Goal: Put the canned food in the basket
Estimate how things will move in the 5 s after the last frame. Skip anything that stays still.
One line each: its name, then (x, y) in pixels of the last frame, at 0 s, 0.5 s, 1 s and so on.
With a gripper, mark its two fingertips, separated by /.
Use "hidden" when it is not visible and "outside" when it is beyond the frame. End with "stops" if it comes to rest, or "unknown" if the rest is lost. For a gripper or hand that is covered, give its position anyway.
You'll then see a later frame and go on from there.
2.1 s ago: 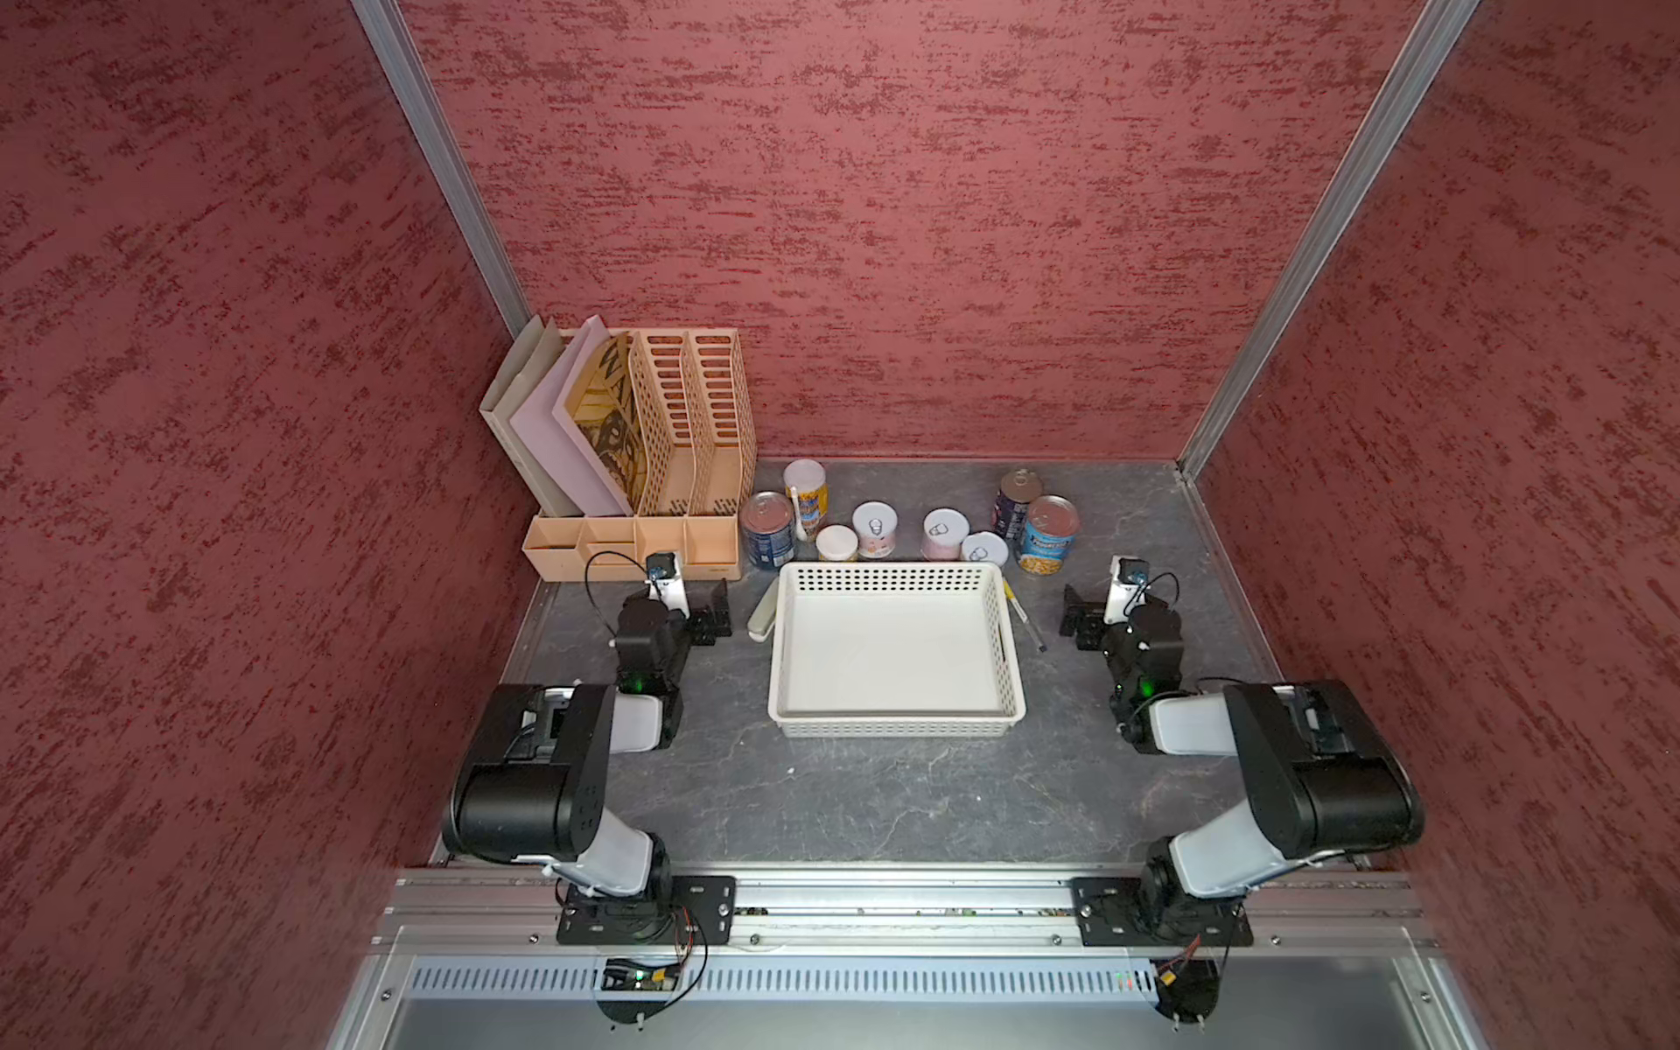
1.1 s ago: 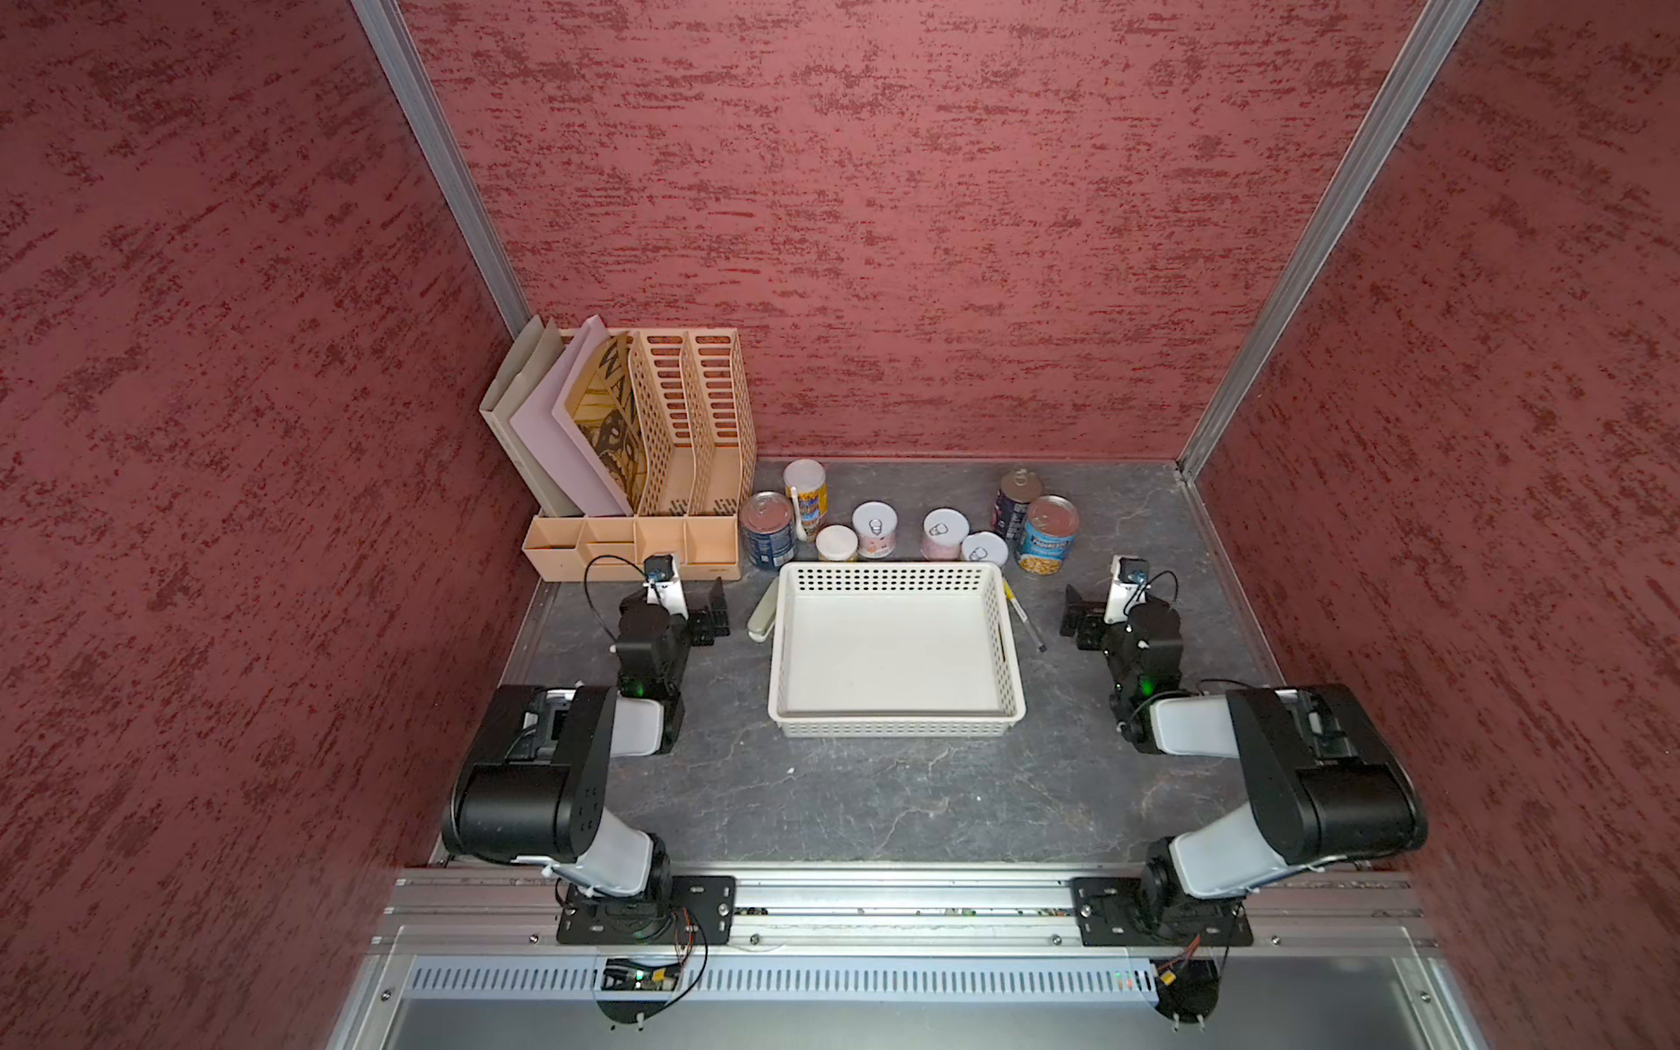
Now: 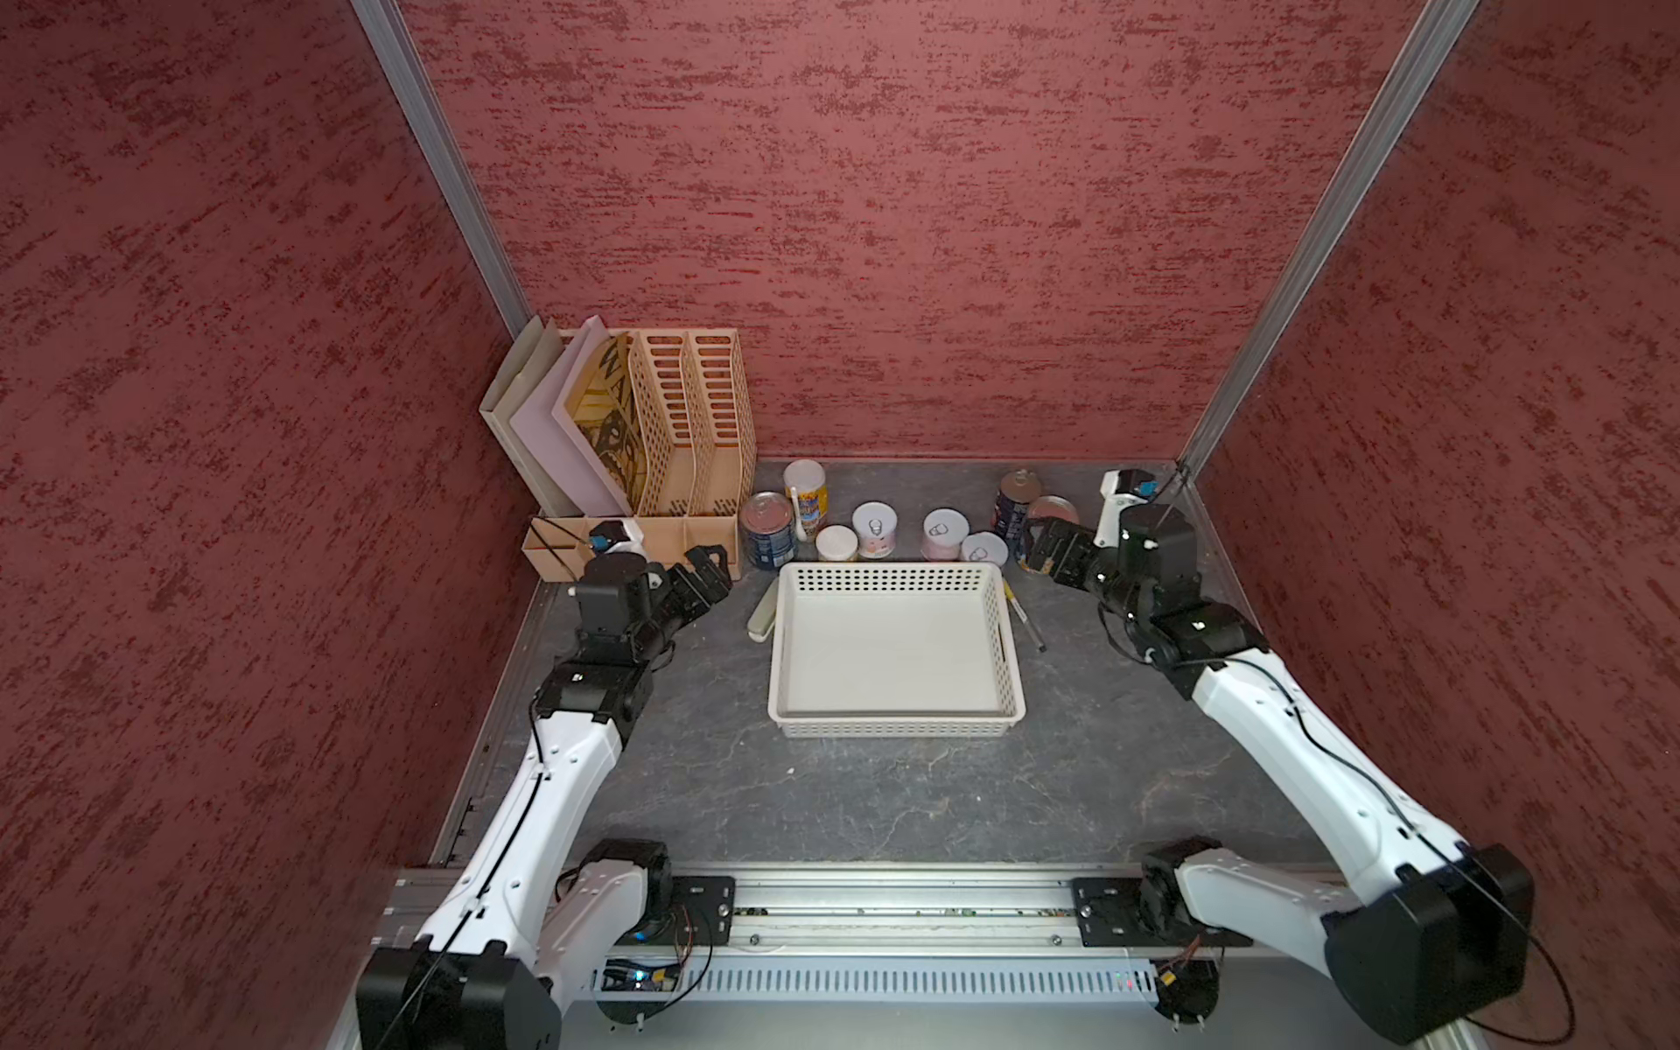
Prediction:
white plastic basket: (895, 648) (895, 648) (895, 648) (889, 648) (878, 655) (886, 691) (894, 722) (899, 737) stops
robot's right gripper: (1024, 525)/(1078, 540) (976, 577)/(1026, 586) (966, 584)/(997, 588) (984, 588)/(991, 589) (989, 612)/(993, 613) (998, 649)/(1002, 649) (1004, 666)/(1008, 667) (1008, 681)/(1012, 681) (996, 642)/(1045, 648) (991, 557)/(1049, 571) (1004, 542)/(1061, 555)

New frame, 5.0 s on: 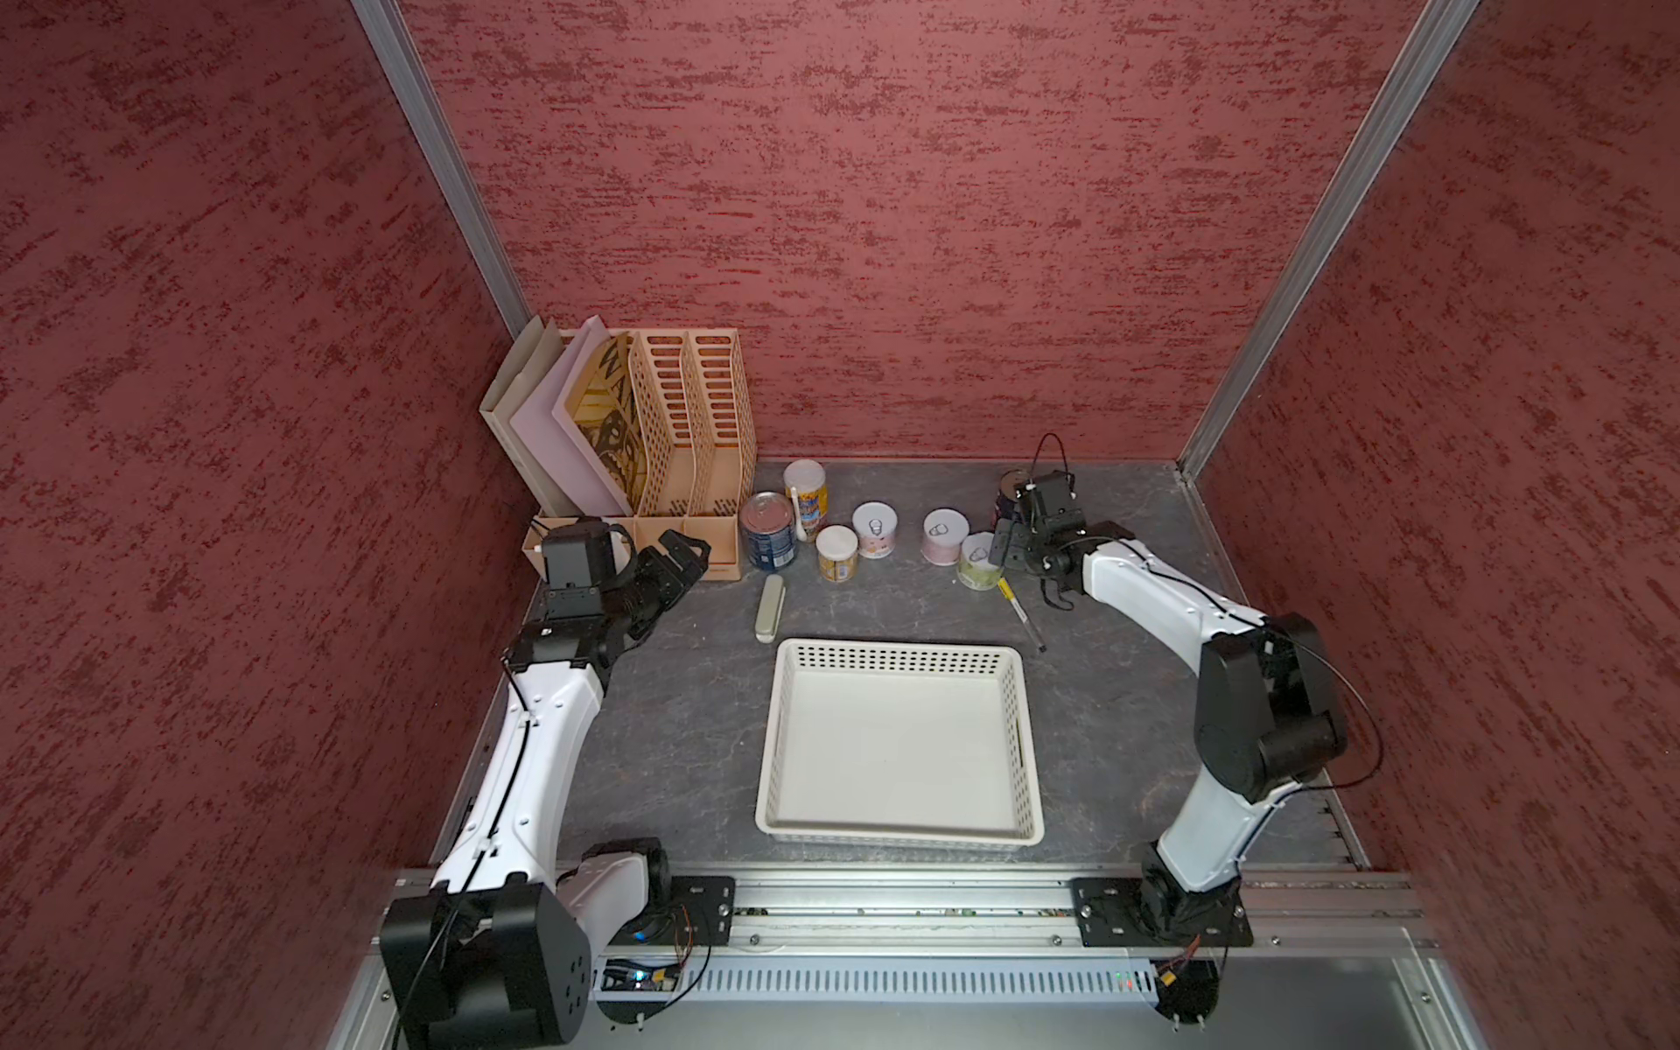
light blue and orange can: hidden (1042, 538) (1040, 538) (1043, 537) (1042, 541) (1030, 543) (1000, 545) (962, 592) (941, 674) (960, 690) (972, 688)
robot's right gripper: (1004, 542)/(1061, 555) (1020, 527)/(1073, 541) (1027, 511)/(1078, 523) (1028, 509)/(1077, 519) (1028, 519)/(1078, 528) (1013, 520)/(1066, 525) (981, 514)/(1040, 514) (931, 574)/(992, 558) (917, 665)/(973, 636) (932, 682)/(988, 657) (951, 672)/(1008, 658)

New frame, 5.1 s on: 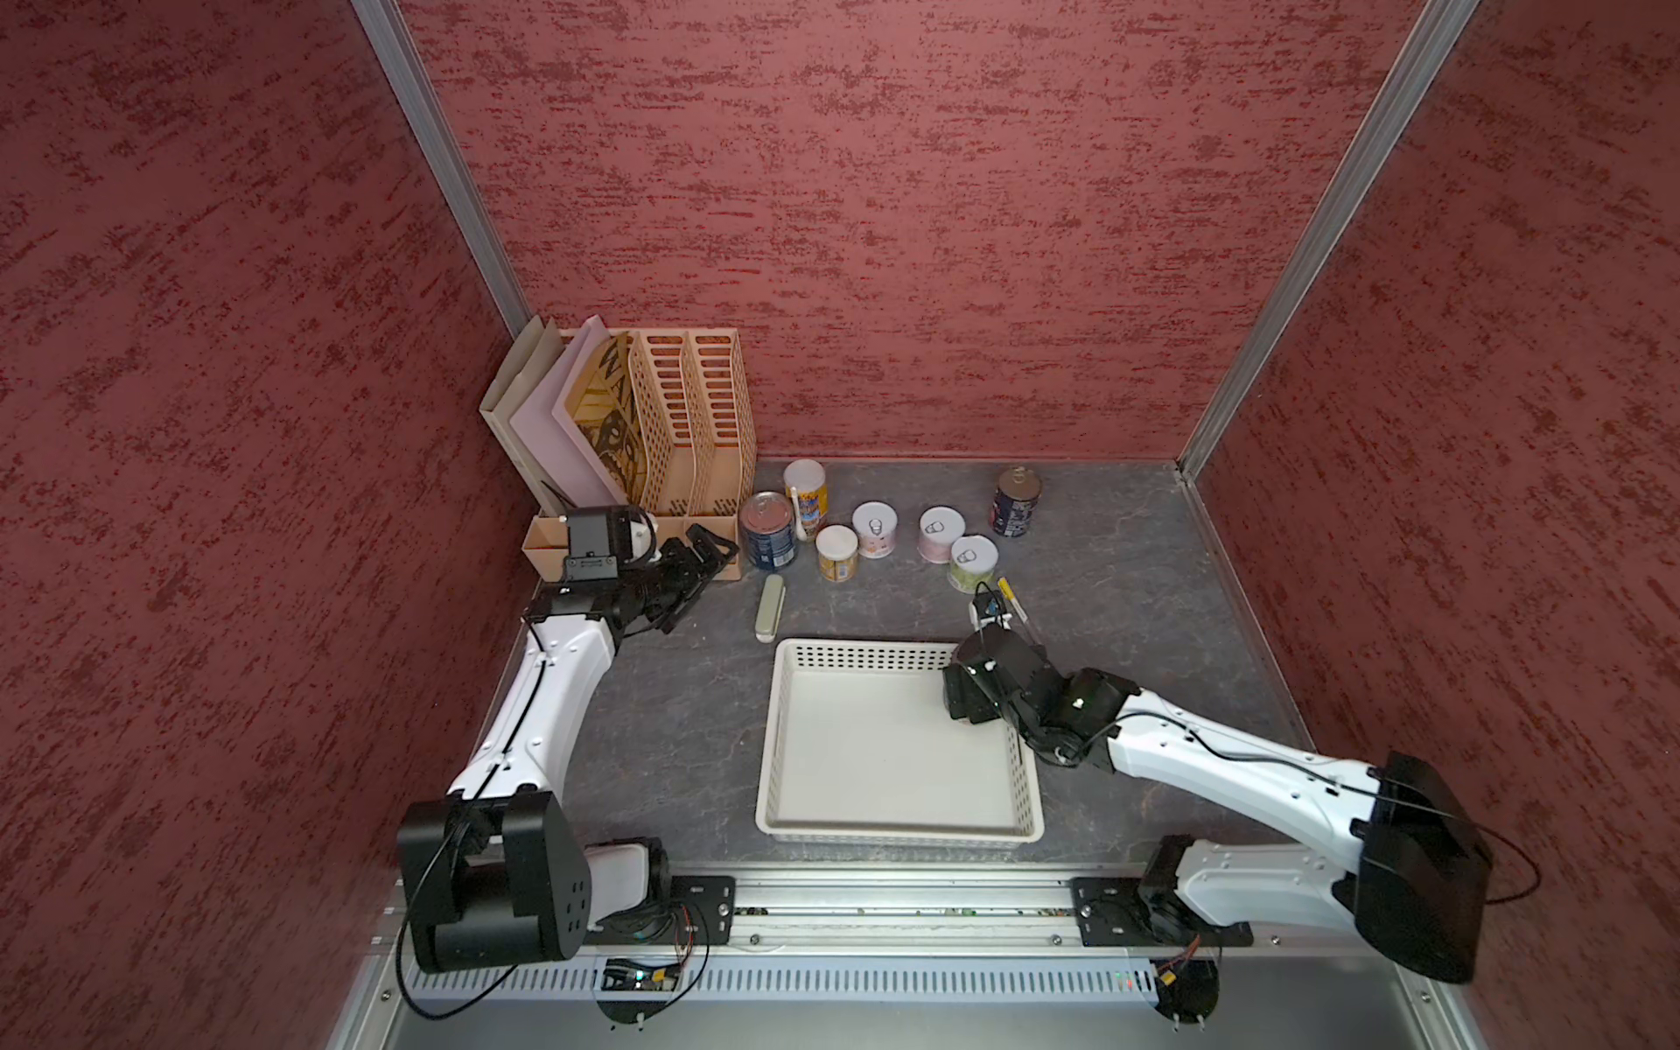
robot's left gripper: (700, 593)/(737, 548) (701, 594)/(738, 549) (704, 594)/(741, 550) (739, 556)/(788, 526) (753, 487)/(809, 471) (766, 467)/(822, 473) (787, 471)/(838, 484) (790, 469)/(829, 479) (789, 475)/(832, 485) stops
robot's right gripper: (948, 673)/(1004, 659) (946, 668)/(1001, 656) (942, 660)/(1003, 649) (941, 606)/(1006, 599) (960, 613)/(1023, 606) (975, 610)/(1039, 604) (970, 613)/(1034, 607) stops

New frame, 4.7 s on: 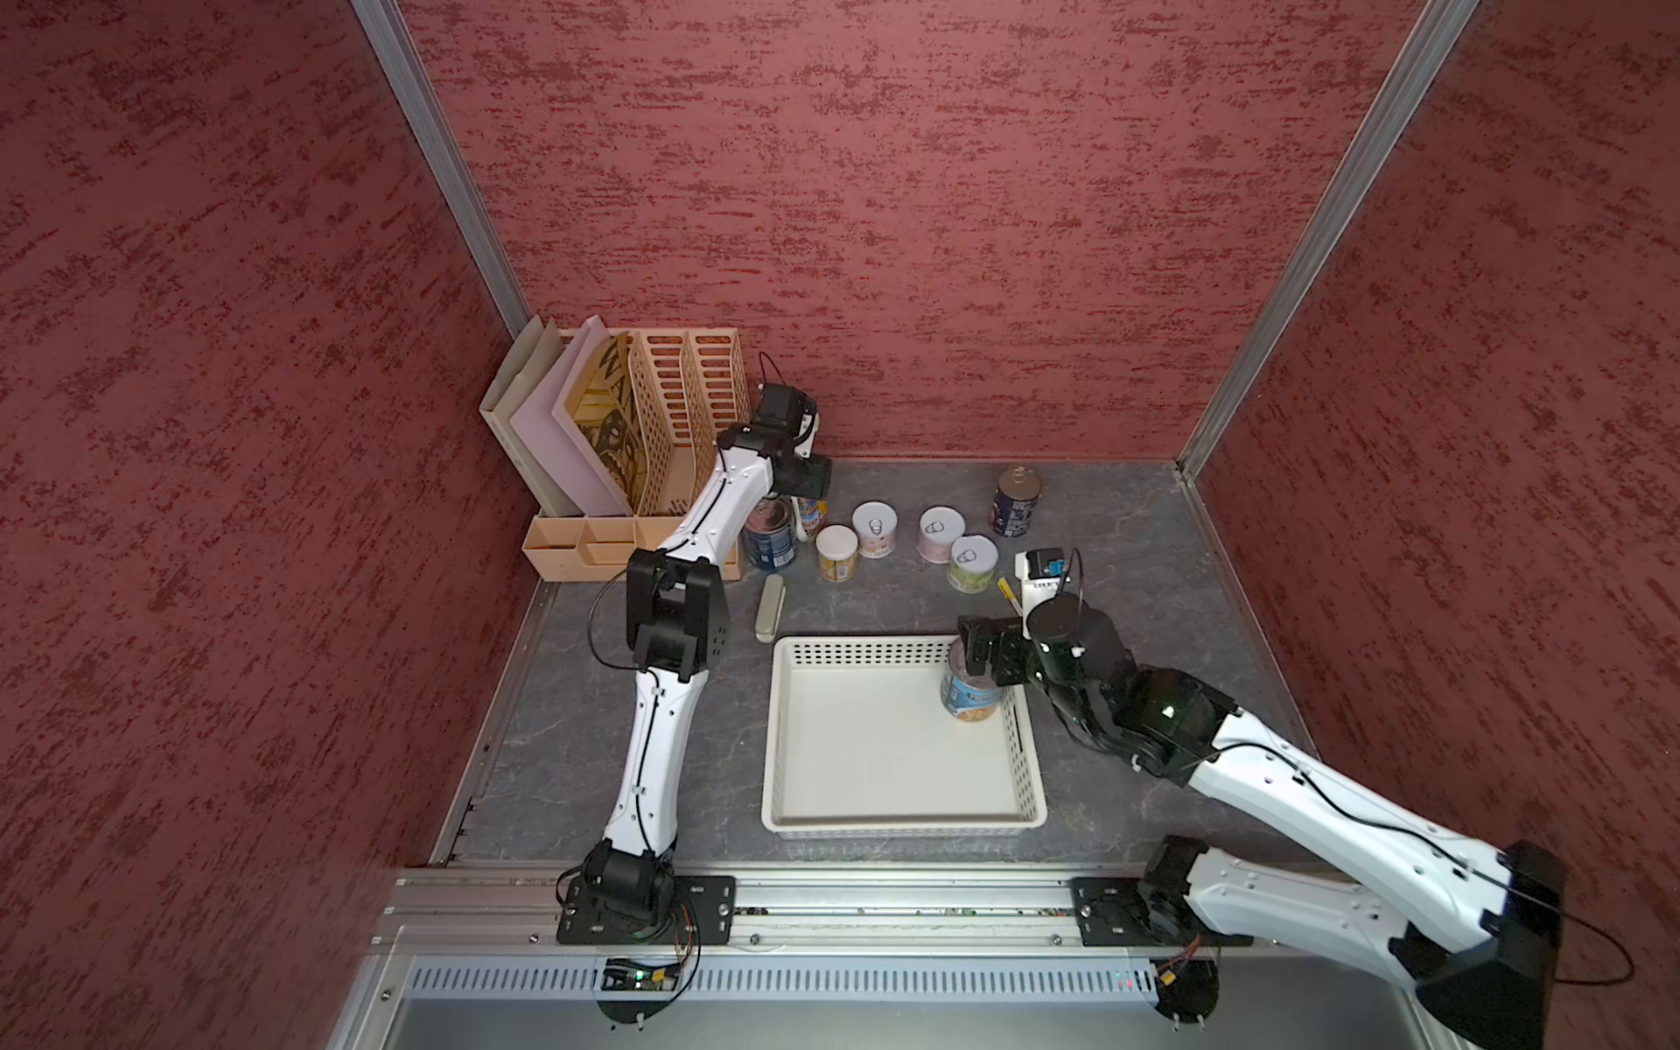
tall yellow can with white lid: (809, 499) (814, 496) (823, 509) (837, 586) (845, 652) (834, 649) (820, 656) stops
robot's left gripper: (792, 478)/(827, 484) (795, 482)/(832, 484) (810, 468)/(852, 470) (805, 533)/(852, 531) (809, 624)/(855, 631) (802, 623)/(847, 627) (790, 638)/(835, 640) (787, 636)/(832, 636) (774, 628)/(840, 626) (771, 603)/(839, 598) (735, 603)/(805, 589)

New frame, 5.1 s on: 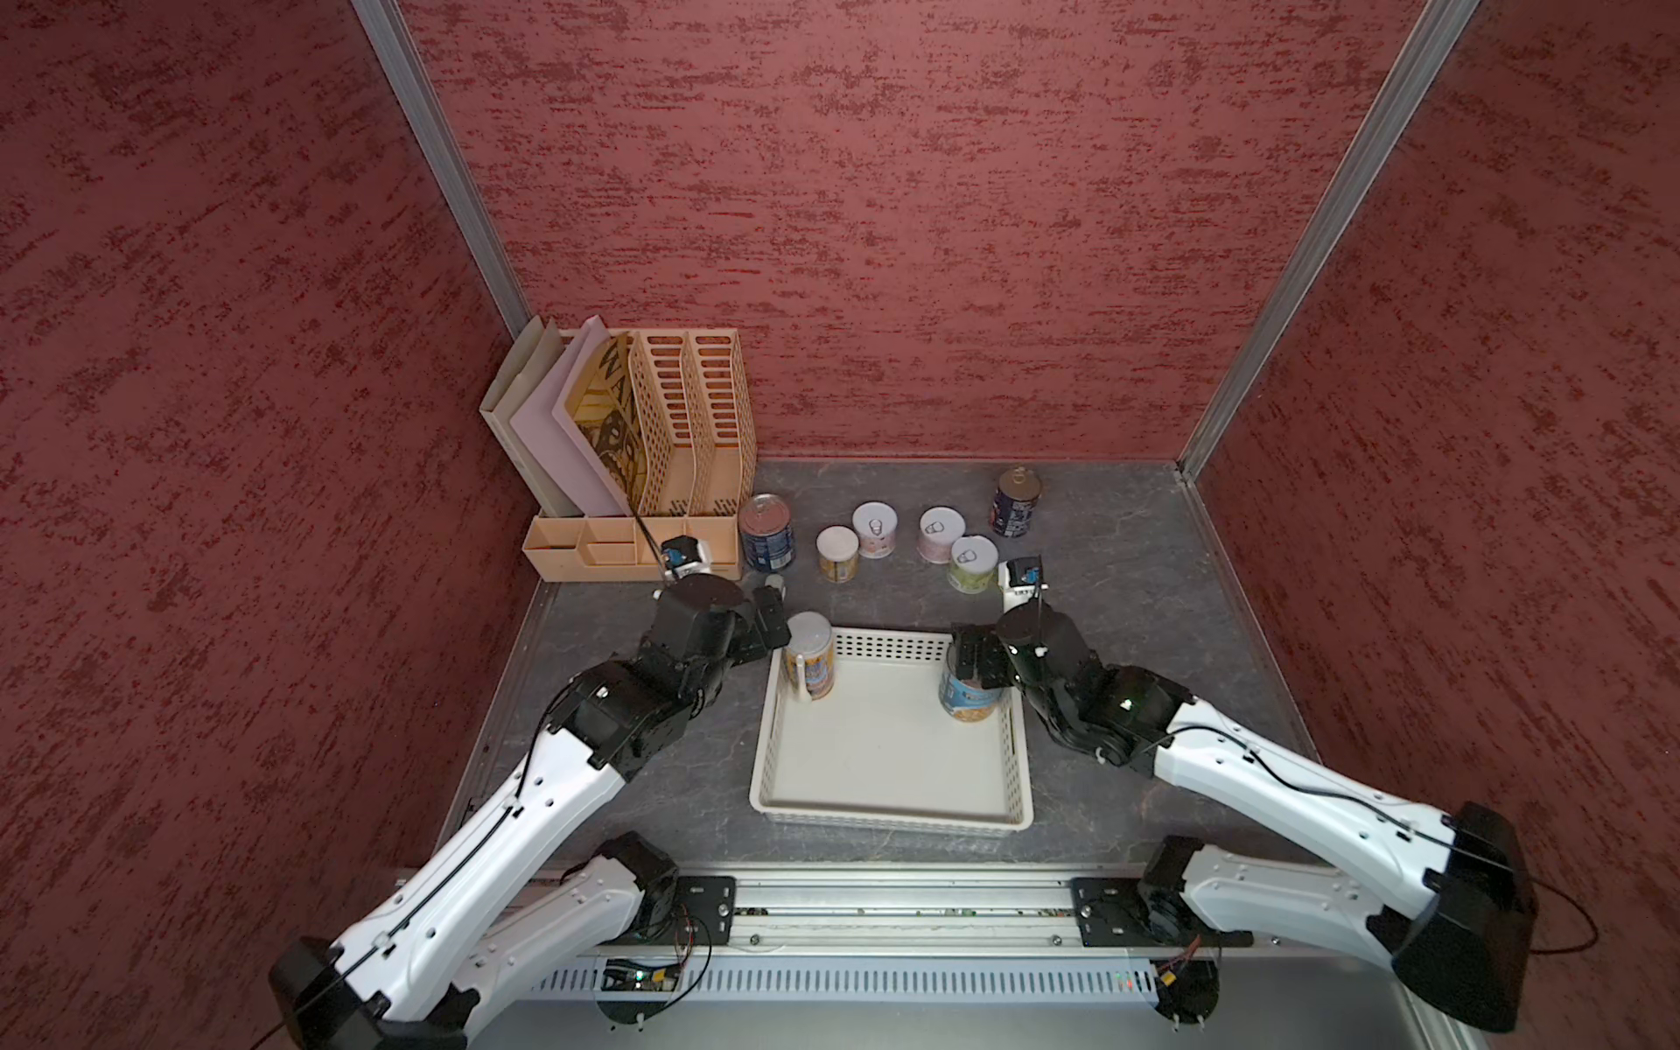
dark navy and red can: (1016, 501) (1016, 501) (1016, 501) hidden hidden (1016, 502) (1014, 504) (1013, 507) (1013, 514) (1005, 507) (974, 516)
robot's left gripper: (710, 615)/(779, 594) (640, 656)/(699, 612) (645, 658)/(698, 610) (652, 649)/(701, 604) (653, 650)/(701, 605) (655, 653)/(704, 607) (664, 655)/(712, 609) (679, 646)/(723, 601) stops
robot's right gripper: (953, 627)/(1016, 619) (954, 617)/(1018, 612) (978, 541)/(1040, 554) (986, 511)/(1042, 525) (990, 506)/(1043, 516) (992, 490)/(1043, 499) (997, 484)/(1043, 490) (1000, 484)/(1040, 489) (1001, 496)/(1041, 500) (992, 488)/(1034, 491) (961, 473)/(1006, 470)

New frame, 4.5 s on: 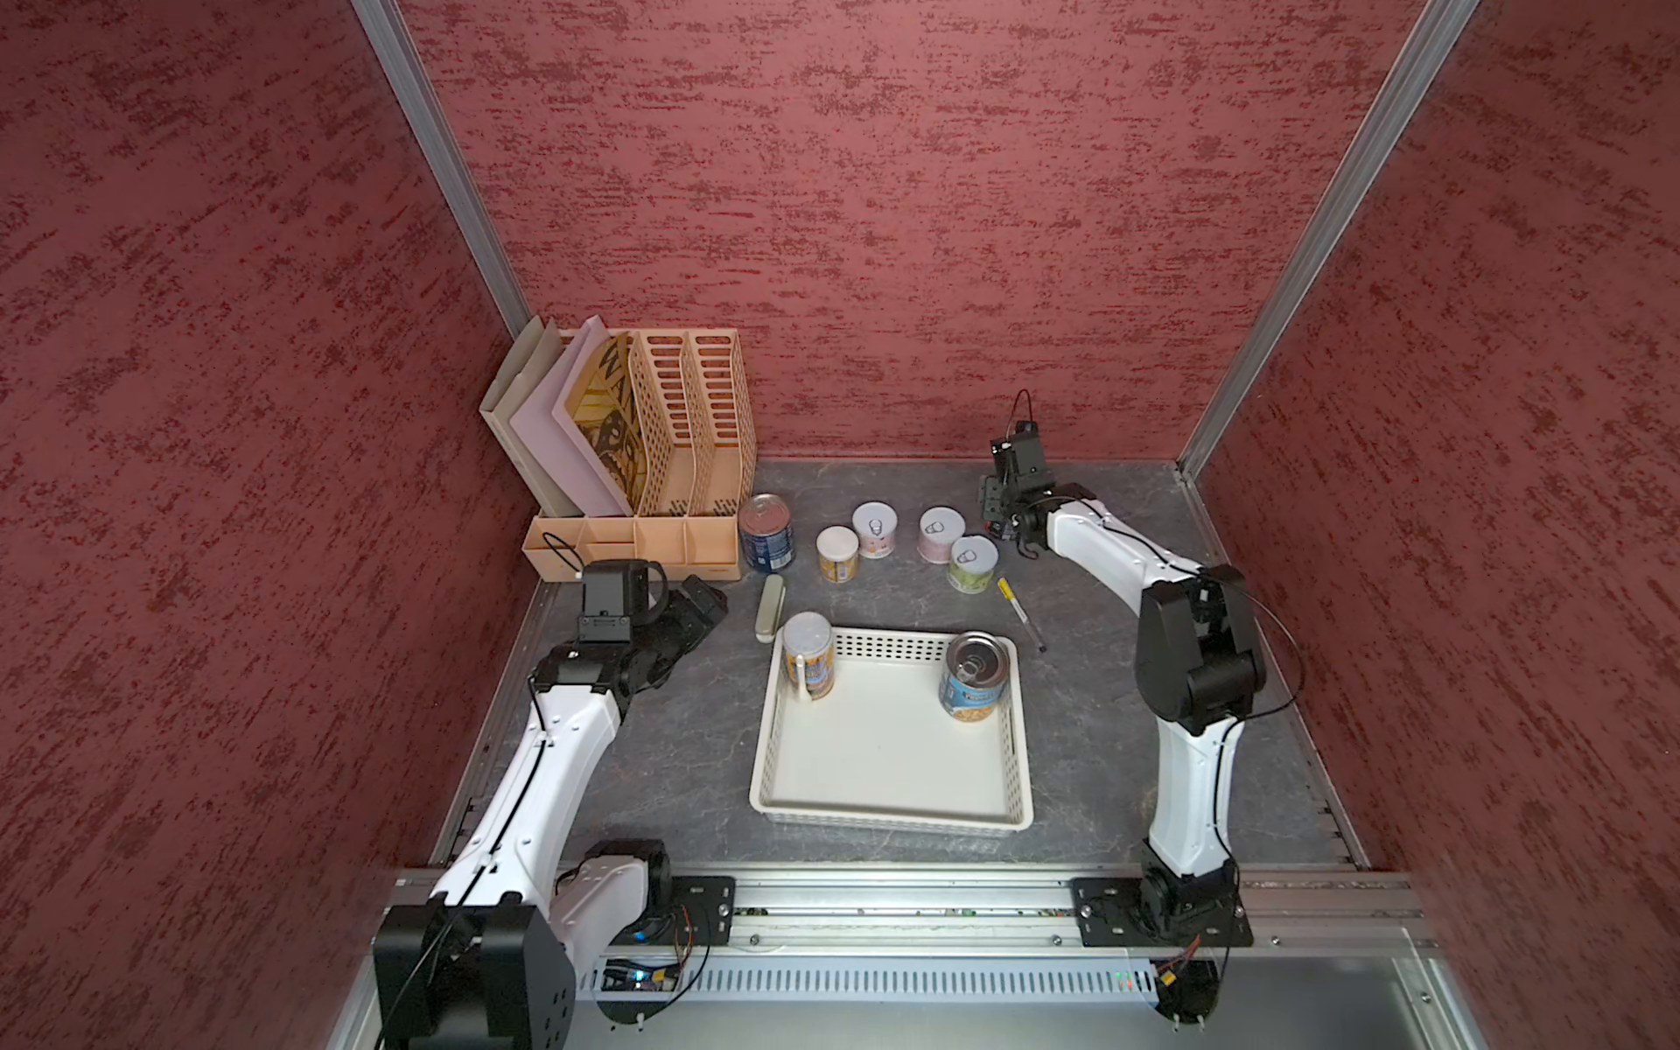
dark navy and red can: (1005, 507) (974, 516) (943, 526) (926, 607) (923, 671) (935, 705) (950, 728) hidden hidden hidden hidden
robot's right gripper: (992, 488)/(1034, 491) (960, 473)/(1006, 470) (924, 487)/(975, 477) (911, 600)/(962, 578) (901, 670)/(947, 643) (916, 711)/(960, 685) (931, 723)/(976, 701) (935, 725)/(982, 706) (941, 725)/(989, 709) (958, 731)/(1006, 717) (959, 729)/(1008, 716)

